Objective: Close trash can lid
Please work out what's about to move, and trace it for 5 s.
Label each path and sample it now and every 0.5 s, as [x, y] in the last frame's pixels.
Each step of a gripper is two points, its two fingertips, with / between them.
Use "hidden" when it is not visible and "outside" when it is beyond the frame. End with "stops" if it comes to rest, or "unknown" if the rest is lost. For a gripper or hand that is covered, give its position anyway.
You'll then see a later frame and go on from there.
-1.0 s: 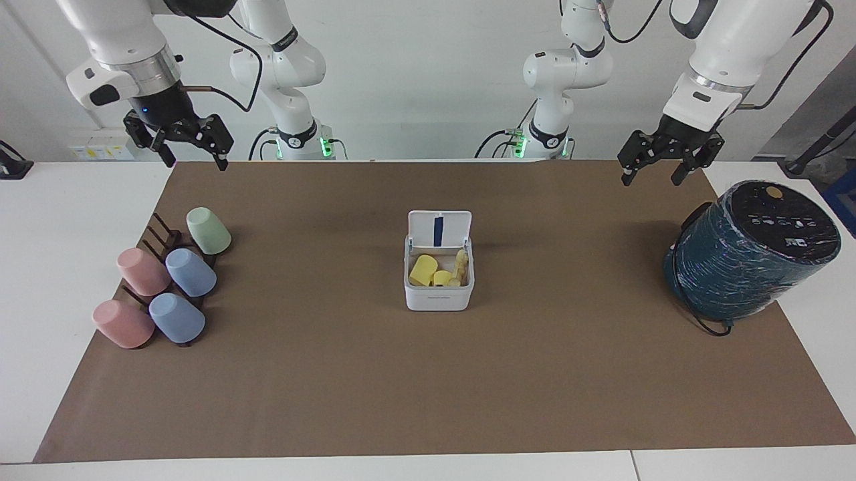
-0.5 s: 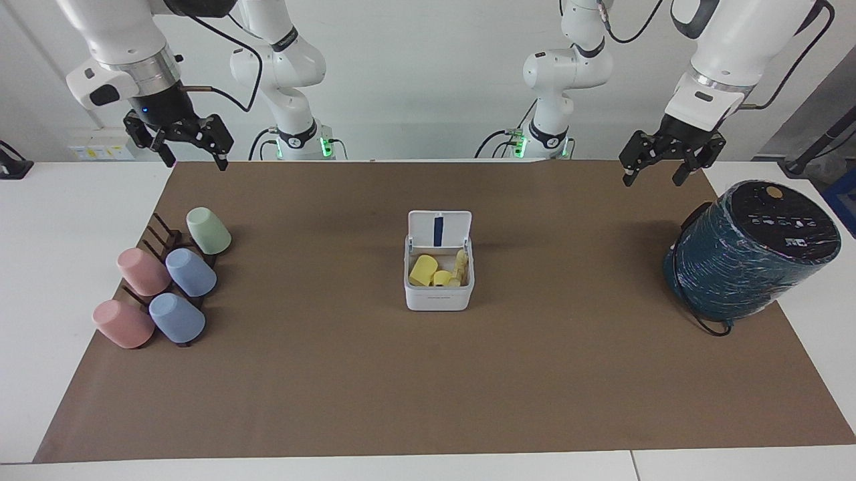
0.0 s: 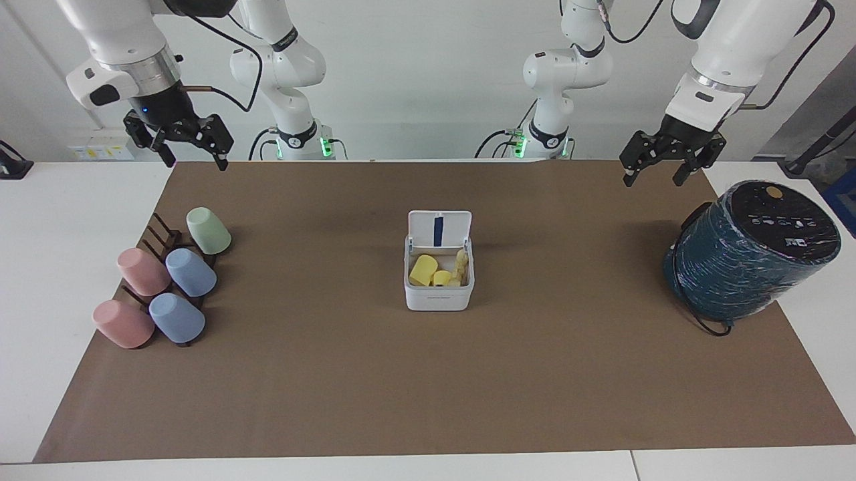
white trash can lid: [439, 228] [439, 228] [439, 228] [439, 228] [439, 228] [439, 228] [439, 230] [439, 239] [439, 250] [439, 259] [439, 259]
robot's left gripper: [633, 182]/[679, 180] [632, 183]/[678, 181] [603, 190]/[647, 187] [545, 195]/[557, 193] [488, 191]/[488, 191] [457, 199]/[457, 199] [443, 216]/[444, 216] [440, 240]/[441, 240] [444, 258]/[445, 258] [441, 274]/[442, 274] [440, 277]/[440, 277]

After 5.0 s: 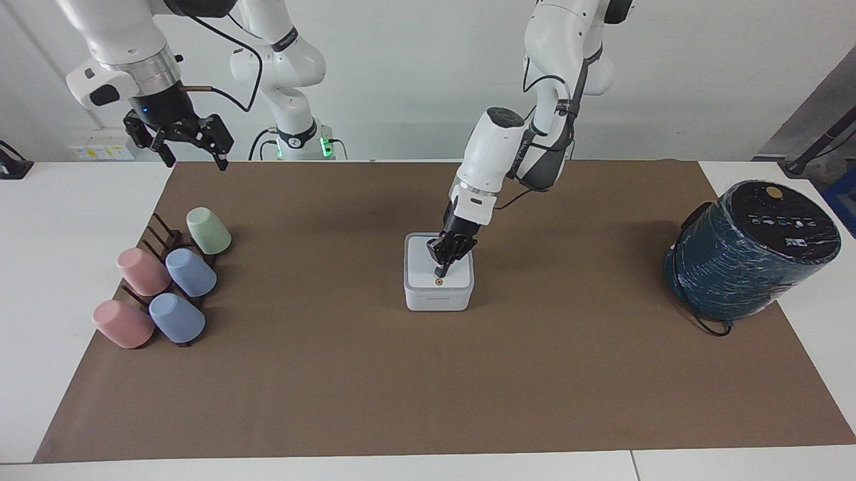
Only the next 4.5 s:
robot's left gripper: [440, 277]/[440, 277] [443, 272]/[444, 272] [489, 245]/[489, 245] [600, 203]/[602, 203] [660, 190]/[663, 190] [631, 189]/[666, 188] [624, 187]/[671, 186] [624, 188]/[670, 187] [635, 186]/[680, 184] [631, 183]/[677, 181]

